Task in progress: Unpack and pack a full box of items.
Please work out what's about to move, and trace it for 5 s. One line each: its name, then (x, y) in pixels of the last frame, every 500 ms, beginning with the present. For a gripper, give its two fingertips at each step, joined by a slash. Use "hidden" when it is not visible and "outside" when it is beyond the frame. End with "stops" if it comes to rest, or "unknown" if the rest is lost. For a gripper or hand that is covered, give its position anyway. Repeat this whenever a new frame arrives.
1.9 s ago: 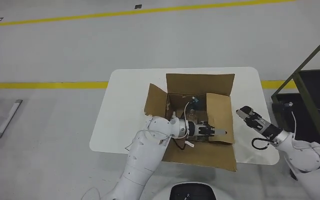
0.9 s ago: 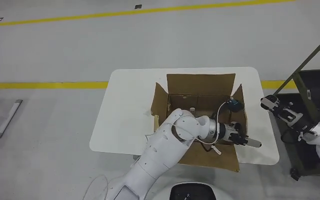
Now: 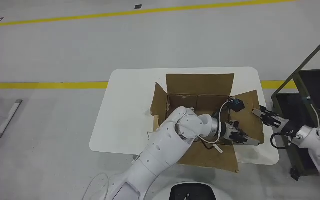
cardboard box: (200, 122) (197, 122) (193, 123) (190, 123) (189, 123) (189, 124) (189, 124) (189, 125) (190, 125) (191, 124) (194, 122)
clear plastic bottle: (192, 125) (187, 126) (182, 127) (180, 127) (179, 128) (178, 128) hidden hidden hidden hidden hidden
round metal flange: hidden (199, 129) (195, 130) (192, 130) (191, 131) (190, 131) (190, 131) hidden hidden hidden hidden
robot's left gripper: (236, 127)/(260, 146) (197, 108)/(222, 120) (185, 106)/(210, 114) (176, 109)/(202, 116) (171, 116)/(198, 123) (168, 124)/(195, 129) (172, 128)/(192, 130) (173, 128)/(190, 130) (173, 129)/(189, 131) (172, 130)/(189, 131) (176, 127)/(189, 128)
robot's right gripper: (252, 110)/(252, 110) (247, 115)/(247, 115) (242, 115)/(242, 115) (241, 114)/(241, 114) (240, 113)/(240, 113) (240, 113)/(240, 113) (240, 114)/(240, 114) (240, 114)/(240, 114) (242, 115)/(242, 115) (242, 116)/(242, 116) (244, 113)/(244, 113)

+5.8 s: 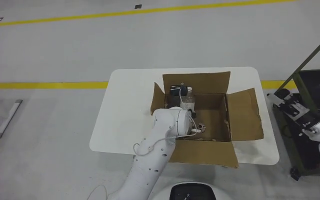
clear plastic bottle: (188, 106) (159, 93) (135, 101) (130, 115) (138, 126) (146, 133) (150, 135) stops
robot's left gripper: (179, 112)/(195, 113) (153, 97)/(171, 95) (120, 109)/(138, 106) (123, 128)/(139, 127) (129, 130)/(145, 130) (133, 135)/(147, 137) (136, 138)/(150, 141) (129, 137)/(155, 140) (125, 134)/(152, 135) stops
robot's right gripper: (267, 96)/(277, 92) (228, 110)/(241, 97) (208, 118)/(223, 106) (210, 116)/(224, 105) (204, 117)/(222, 107) (192, 122)/(213, 112) (192, 122)/(213, 112) (187, 122)/(208, 113) (178, 126)/(200, 121) (176, 119)/(200, 116) (176, 119)/(203, 122)

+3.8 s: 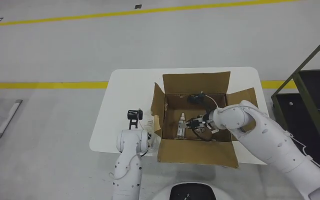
white spray bottle: (182, 126) (182, 126) (182, 126) (182, 126) (182, 126) (182, 126) hidden (187, 117) (202, 106) (219, 111) (255, 132)
robot's right gripper: (178, 127)/(199, 122) (178, 126)/(199, 121) (176, 119)/(202, 120) (176, 120)/(203, 122) (173, 123)/(197, 122) (174, 125)/(191, 125) (178, 125)/(184, 125) (176, 112)/(183, 112) (196, 107)/(202, 107) (229, 85)/(237, 85) (275, 128)/(284, 128)

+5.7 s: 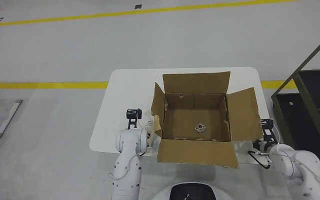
robot's right gripper: (251, 141)/(264, 140) (252, 133)/(275, 134) (280, 92)/(289, 93) (209, 115)/(209, 115) (206, 122)/(207, 122) (195, 127)/(205, 122) (194, 129)/(205, 123) (192, 127)/(203, 122) (192, 128)/(202, 123) (193, 128)/(203, 122) (196, 127)/(199, 126)

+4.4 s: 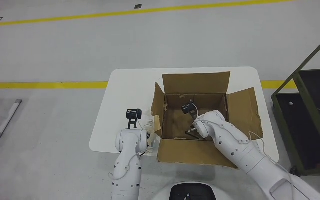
round metal flange: hidden hidden (200, 114) (206, 111) (216, 105) (281, 101) (277, 128) (265, 139) (263, 140) stops
robot's right gripper: (192, 127)/(202, 121) (196, 128)/(200, 126) (194, 121)/(197, 120) (210, 109)/(213, 108) (211, 108)/(214, 107) (287, 88)/(292, 88) (277, 129)/(282, 130) (263, 136)/(267, 136) (256, 137)/(268, 137) (284, 106)/(285, 106) (289, 99)/(289, 99)

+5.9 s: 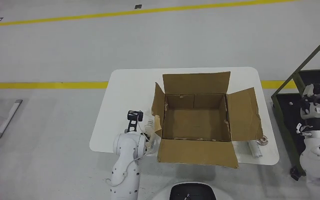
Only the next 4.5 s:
clear plastic bottle: (149, 134) (149, 134) (149, 134) (150, 135) (151, 135) (144, 129) (132, 107) (160, 89) (172, 90) (182, 90)
robot's left gripper: (124, 134)/(151, 138) (124, 135)/(150, 145) (132, 137)/(157, 145) (134, 138)/(159, 145) (141, 141)/(153, 145) (135, 139)/(147, 141) (120, 113)/(135, 113) (157, 96)/(174, 103) (158, 96)/(175, 103) (182, 104)/(197, 109)
robot's right gripper: (309, 83)/(309, 83) (309, 83)/(309, 83) (309, 83)/(309, 83) (309, 83)/(309, 83) (309, 83)/(309, 83) (309, 83)/(309, 83) (309, 83)/(309, 83) (309, 83)/(309, 83) (266, 91)/(266, 91) (249, 102)/(249, 102)

